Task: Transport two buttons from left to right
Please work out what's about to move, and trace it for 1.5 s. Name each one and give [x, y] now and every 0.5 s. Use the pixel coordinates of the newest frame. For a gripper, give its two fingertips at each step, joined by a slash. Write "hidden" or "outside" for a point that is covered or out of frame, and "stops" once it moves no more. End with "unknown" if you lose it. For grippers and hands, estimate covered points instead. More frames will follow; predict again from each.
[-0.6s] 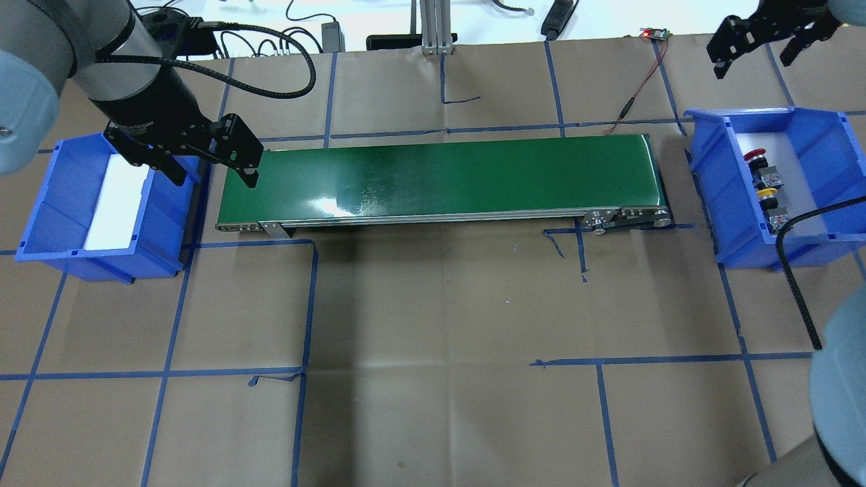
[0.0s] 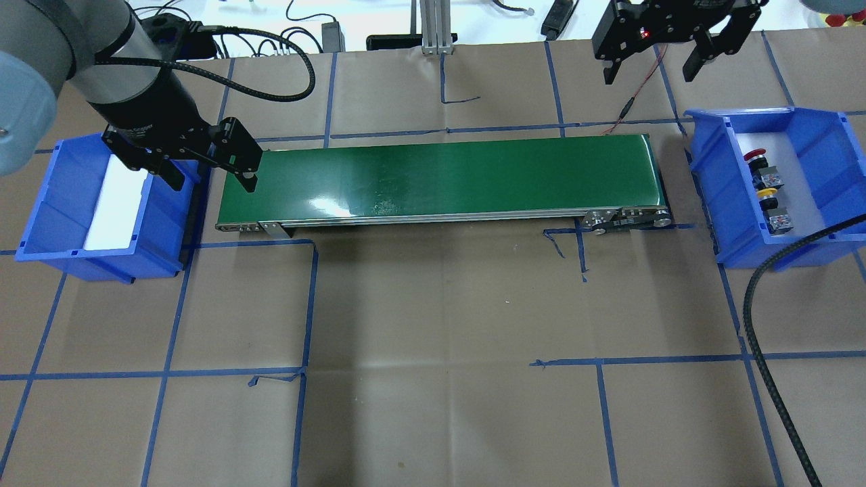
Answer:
robot's right gripper: [610, 79]/[683, 77] [604, 142]/[687, 146] [597, 175]/[675, 179] [592, 170]/[667, 174]

